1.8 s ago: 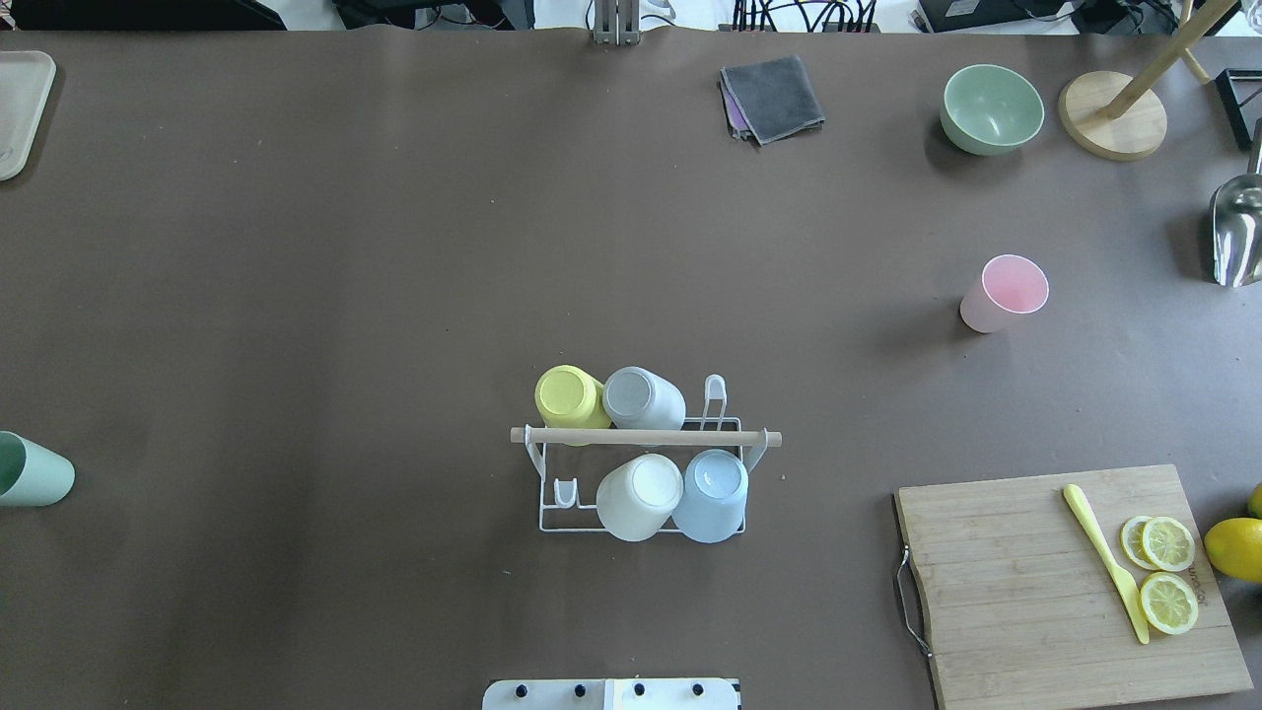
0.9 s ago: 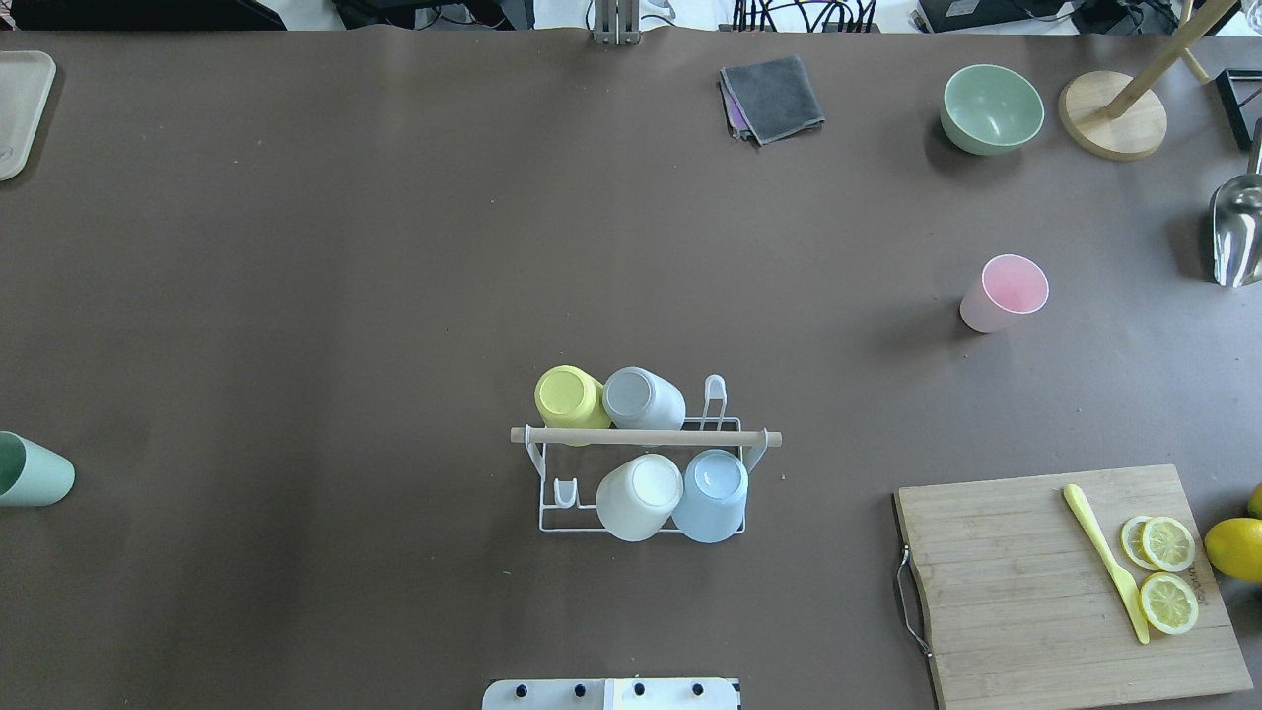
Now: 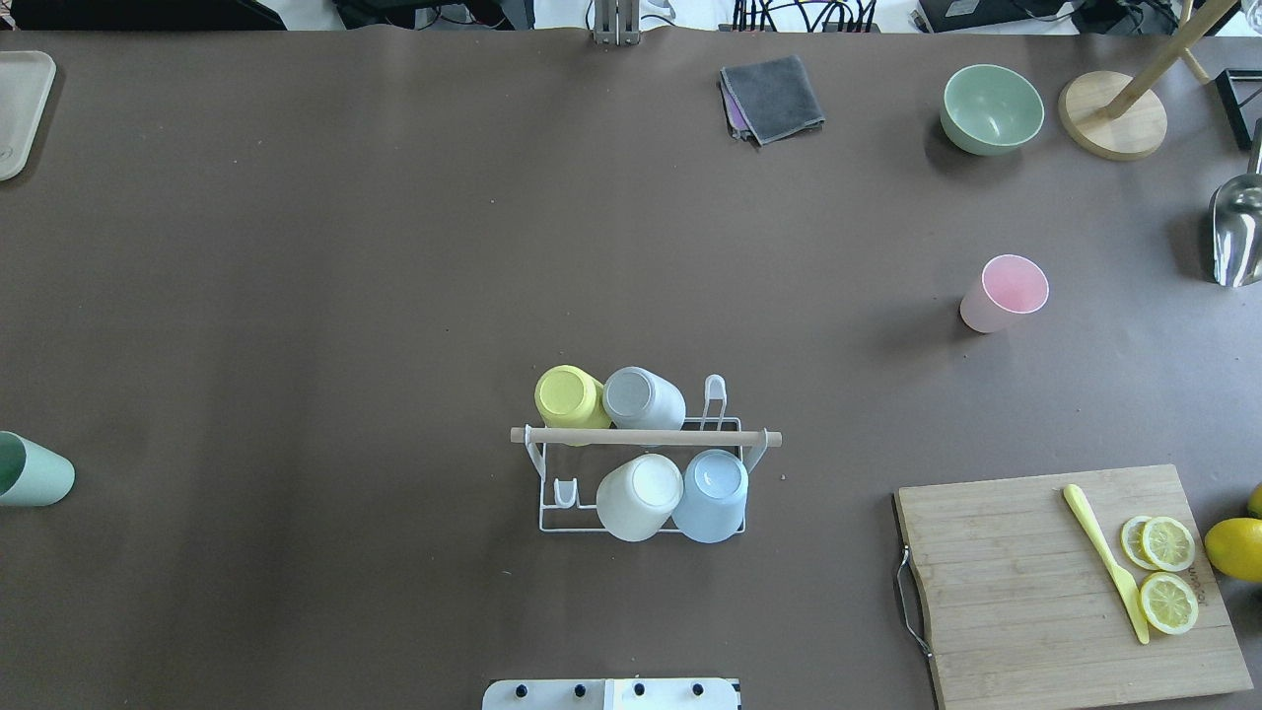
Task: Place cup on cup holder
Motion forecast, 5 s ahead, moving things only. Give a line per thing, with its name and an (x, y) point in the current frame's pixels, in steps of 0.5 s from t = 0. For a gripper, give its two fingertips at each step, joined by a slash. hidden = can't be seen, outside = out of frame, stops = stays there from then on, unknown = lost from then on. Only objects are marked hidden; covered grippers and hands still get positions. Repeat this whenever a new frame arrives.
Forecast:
robot's left gripper: outside outside outside outside outside outside outside/(38, 405) (47, 394)/(71, 470) (61, 419)/(68, 496) (55, 436)/(59, 511) (29, 454)/(28, 529)
robot's right gripper: outside outside outside outside outside outside outside outside (1165, 277)/(1238, 259) (1087, 267)/(1159, 242) (1008, 247)/(1076, 215)

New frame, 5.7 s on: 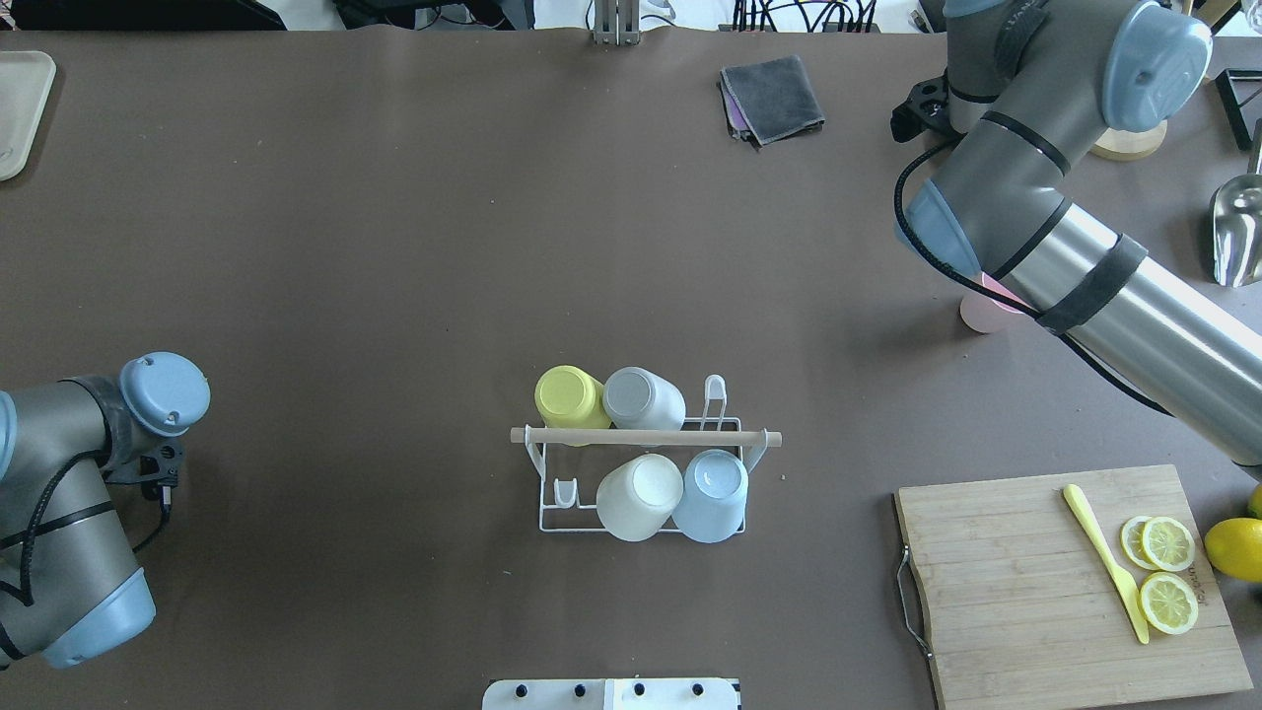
mint green cup: hidden hidden hidden hidden hidden hidden hidden hidden (2, 227) (15, 219) (35, 200)
robot's left gripper: outside outside outside outside outside outside outside outside outside outside/(8, 254) (13, 194)/(51, 247)
robot's right gripper: (957, 275)/(1016, 232) (944, 286)/(992, 236) (947, 275)/(980, 219) (945, 299)/(972, 243) (949, 310)/(970, 252) (955, 321)/(971, 263) (966, 321)/(977, 263) (968, 326)/(976, 269) (979, 322)/(982, 265) (994, 321)/(995, 264) (1001, 323)/(1003, 266)

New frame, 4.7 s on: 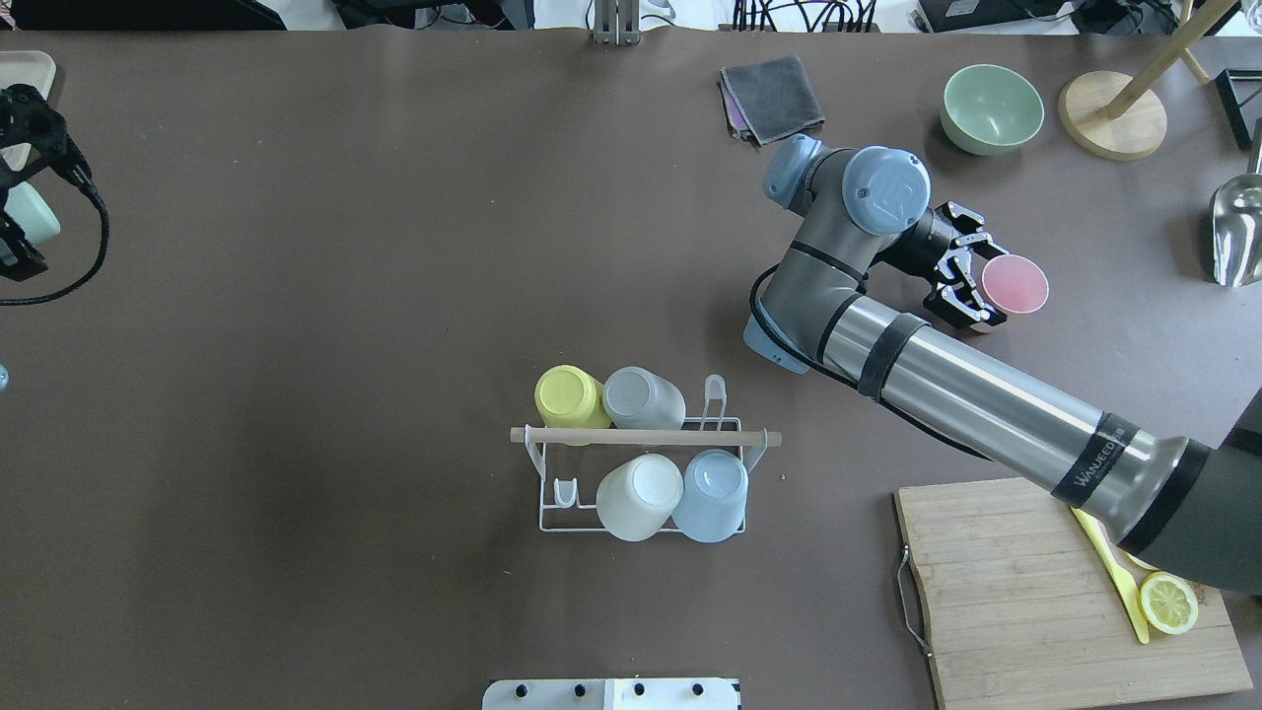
mint green cup: (22, 215) (47, 191) (76, 173) (101, 169) (128, 190) (227, 309) (329, 431) (423, 481) (509, 484) (554, 483) (567, 480)
pink cup: (1006, 294) (1007, 292) (1012, 285) (1016, 265) hidden hidden (887, 140) (868, 115) (848, 85) (841, 69) (849, 72)
robot's left gripper: outside/(30, 259) (33, 188)/(71, 238) (74, 158)/(111, 210) (128, 157)/(158, 210) (163, 165)/(184, 229) (261, 252)/(276, 325) (367, 386)/(377, 465) (468, 445)/(478, 526) (557, 447)/(568, 525) (591, 445)/(604, 519) (595, 444)/(607, 515)
robot's right gripper: (999, 322)/(1000, 265) (1004, 323)/(1005, 269) (1008, 317)/(1009, 274) (1027, 300)/(1028, 254) (993, 265)/(1004, 220) (943, 214)/(953, 173) (907, 178)/(912, 139) (876, 146)/(881, 102) (856, 116)/(869, 69) (832, 95)/(852, 46) (853, 108)/(870, 57)

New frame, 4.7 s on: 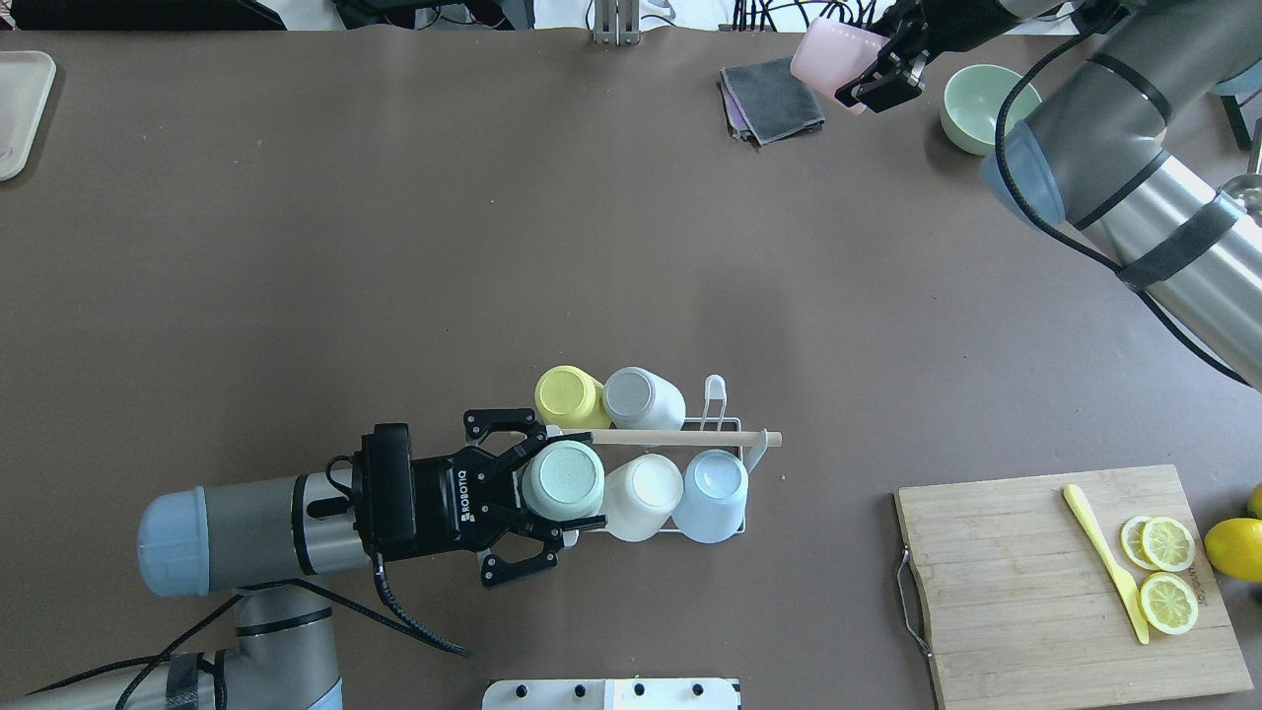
pink cup: (842, 65) (853, 78) (845, 84) (796, 112) (750, 192) (742, 227) (722, 276) (719, 324) (718, 348) stops
robot's left gripper: (593, 444)/(606, 516) (599, 445)/(612, 515) (602, 450)/(614, 519) (602, 454)/(614, 524) (603, 456)/(615, 525) (592, 446)/(607, 540) (592, 444)/(607, 538) (582, 406)/(601, 502) (549, 316)/(575, 411) (465, 231)/(492, 318) (311, 231)/(345, 298)
robot's right gripper: (842, 99)/(861, 50) (852, 115)/(866, 63) (840, 119)/(853, 64) (786, 150)/(801, 94) (735, 227)/(752, 172) (734, 269)/(750, 214) (706, 316)/(722, 258) (704, 365)/(719, 306) (704, 381)/(718, 321) (705, 387)/(719, 328) (708, 390)/(722, 330)

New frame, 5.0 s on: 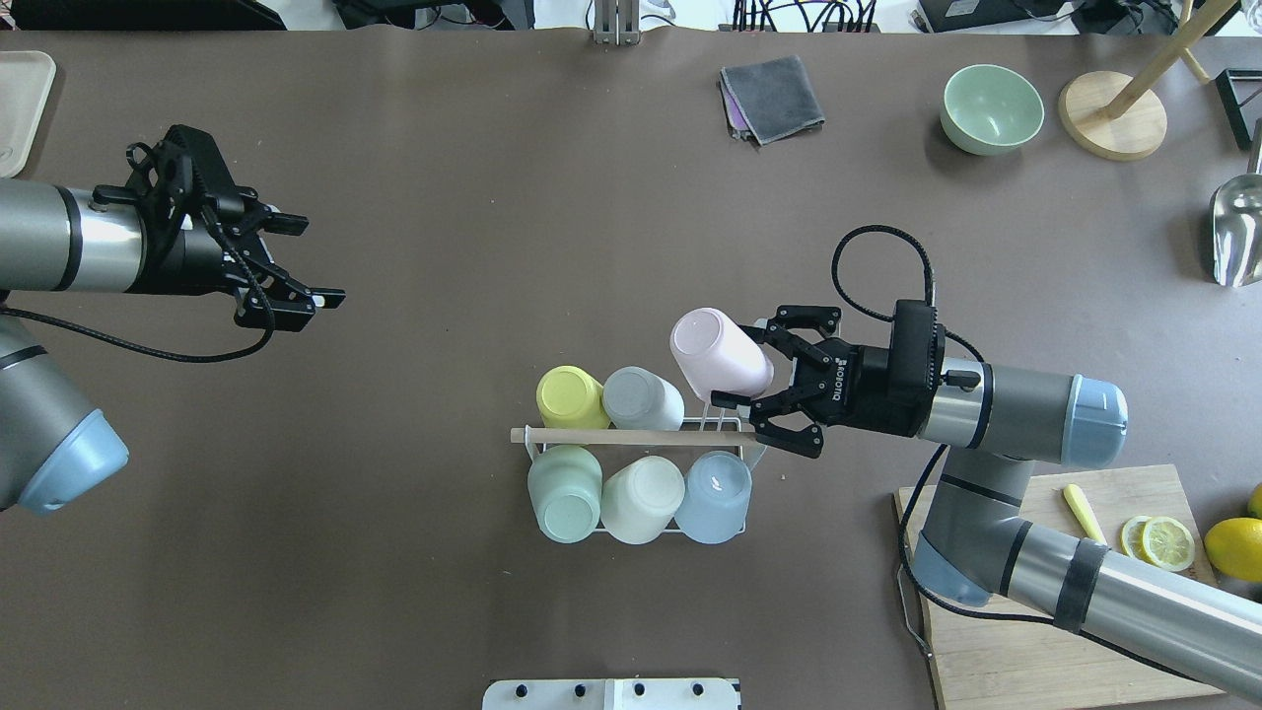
pink cup: (722, 357) (723, 359) (719, 378) (715, 399) stops
robot's left gripper: (307, 233)/(341, 299) (198, 265)/(242, 318) (84, 274)/(147, 317) outside/(66, 306) outside outside outside outside outside outside outside
robot's right gripper: (708, 390)/(722, 331) (710, 393)/(723, 334) (720, 396)/(738, 316) (764, 378)/(778, 297) (889, 355)/(889, 282) (1017, 323)/(1025, 271) (1146, 250)/(1181, 228) (1250, 219)/outside outside outside outside

